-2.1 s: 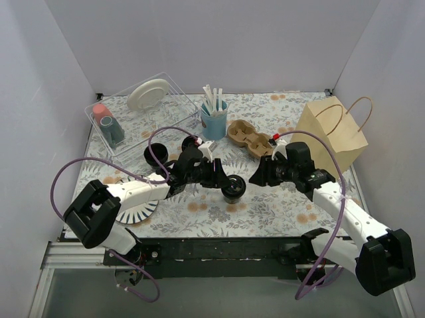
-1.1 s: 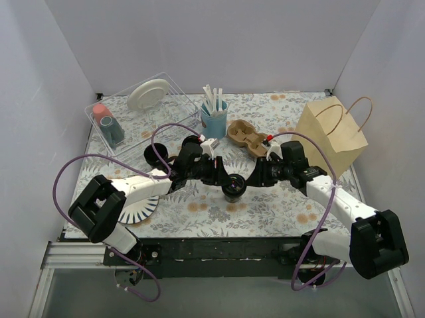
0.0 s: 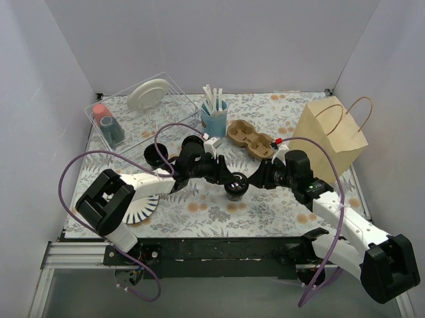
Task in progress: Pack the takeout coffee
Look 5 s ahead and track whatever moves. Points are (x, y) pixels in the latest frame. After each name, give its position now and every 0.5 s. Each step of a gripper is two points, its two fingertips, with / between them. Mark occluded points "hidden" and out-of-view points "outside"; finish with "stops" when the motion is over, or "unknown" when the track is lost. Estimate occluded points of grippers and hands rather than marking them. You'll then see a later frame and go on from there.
robot's right gripper: (247, 179)/(252, 179) (248, 178)/(252, 177) (247, 179)/(250, 179) (246, 178)/(249, 177) (245, 181)/(249, 181) (244, 187)/(248, 187) (242, 187)/(247, 187) (242, 185)/(246, 186) (244, 189)/(246, 189) (247, 185)/(249, 185) (254, 171)/(260, 172)

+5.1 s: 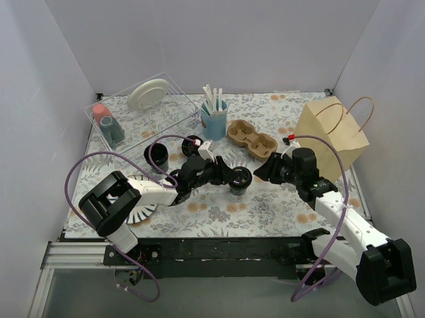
robot's right gripper: (255, 171)/(261, 172) (251, 170)/(256, 170) (250, 173)/(254, 173) (251, 172)/(254, 172) (251, 179)/(255, 179) (252, 182)/(256, 182) (256, 166)/(261, 165) (252, 162)/(256, 162) (249, 167)/(252, 166) (253, 165)/(256, 165) (252, 168)/(255, 167)

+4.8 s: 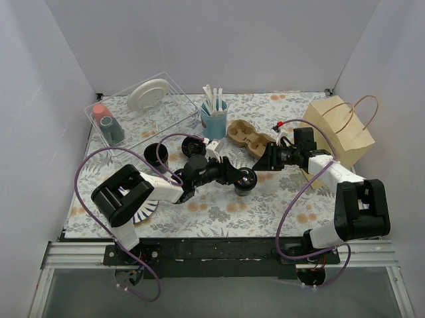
black lidded coffee cup: (244, 182) (244, 182) (244, 182) (245, 182) (245, 181) (245, 181) (246, 182) (245, 181) (240, 178) (234, 164) (229, 152)
robot's left gripper: (236, 175)/(242, 177) (236, 175)/(242, 177) (236, 175)/(242, 177) (236, 173)/(243, 175) (228, 171)/(246, 175) (208, 166)/(231, 170) (197, 177)/(219, 183) (198, 176)/(220, 182) (191, 169)/(213, 176) (184, 167)/(208, 173) (181, 165)/(205, 172)
robot's right gripper: (253, 167)/(256, 167) (251, 168)/(253, 168) (252, 170)/(253, 170) (253, 166)/(256, 166) (258, 165)/(263, 164) (254, 170)/(261, 171) (253, 177)/(262, 179) (251, 180)/(259, 182) (250, 180)/(253, 180) (245, 165)/(247, 166) (235, 150)/(237, 150)

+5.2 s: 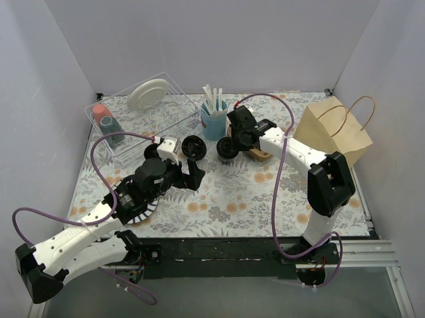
brown paper bag with handles: (331, 140) (331, 140) (331, 140) (331, 140) (331, 140) (332, 139) (339, 131) (304, 133) (257, 160) (241, 177) (227, 182)
robot's left gripper: (181, 165)/(204, 171) (179, 164)/(203, 170) (175, 160)/(199, 166) (176, 160)/(199, 168) (178, 161)/(201, 169) (178, 161)/(201, 169) (178, 161)/(201, 169) (167, 148)/(193, 153) (162, 153)/(188, 153) (157, 158)/(184, 153) (143, 163)/(169, 152)
robot's right gripper: (236, 148)/(238, 148) (233, 140)/(239, 140) (249, 118)/(263, 115) (303, 105)/(323, 101) (311, 120)/(327, 117) (318, 128)/(320, 127) (332, 120)/(332, 120) (308, 117)/(308, 117) (268, 153)/(268, 153) (237, 174)/(237, 174) (210, 179)/(210, 179)

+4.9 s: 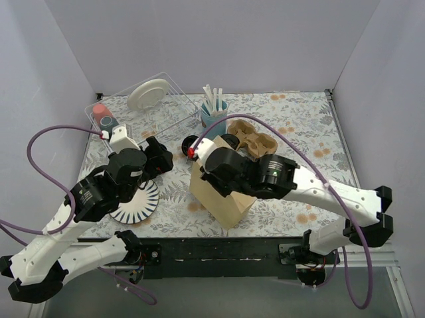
brown paper bag with handles: (227, 182) (225, 182) (231, 184) (237, 187) (239, 176) (240, 174) (240, 174) (238, 177) (238, 176) (240, 174) (234, 179)
robot's left gripper: (145, 163)/(171, 153) (143, 162)/(169, 153) (158, 163)/(184, 158) (176, 165)/(200, 162) (179, 166)/(204, 161) (174, 171)/(199, 168) (173, 171)/(197, 168) (172, 170)/(197, 167) (168, 161)/(192, 154) (179, 153)/(202, 147) (193, 150)/(214, 149)
robot's right gripper: (214, 180)/(214, 180) (200, 182)/(207, 174) (210, 147)/(221, 135) (225, 143)/(237, 133) (246, 148)/(260, 138) (258, 128)/(270, 121) (255, 139)/(262, 133) (259, 141)/(259, 141) (251, 150)/(251, 150) (245, 172)/(245, 172) (241, 175)/(241, 175)

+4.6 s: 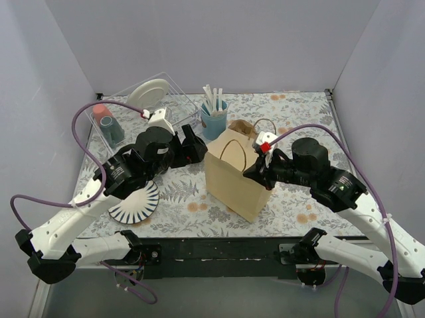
brown paper bag with handles: (240, 174) (231, 181) (228, 180) (228, 180) (227, 180) stops
brown cardboard cup carrier: (252, 139) (252, 139) (252, 139) (252, 139) (252, 139) (252, 139) (252, 139) (252, 139) (252, 139) (254, 136) (260, 131)
robot's left gripper: (183, 152)/(206, 147) (195, 152)/(213, 151) (200, 156)/(202, 156) (197, 157)/(199, 157) (193, 156)/(196, 157) (187, 154)/(202, 160) (174, 141)/(202, 147) (155, 143)/(183, 145) (157, 143)/(185, 145) (156, 144)/(185, 146) (159, 148)/(187, 150)
robot's right gripper: (243, 173)/(243, 173) (240, 176)/(240, 176) (238, 176)/(245, 163) (253, 123)/(270, 113) (258, 126)/(271, 121) (256, 139)/(266, 134) (254, 140)/(262, 133) (250, 139)/(257, 133) (250, 139)/(255, 134) (252, 136)/(255, 133) (259, 130)/(264, 127)

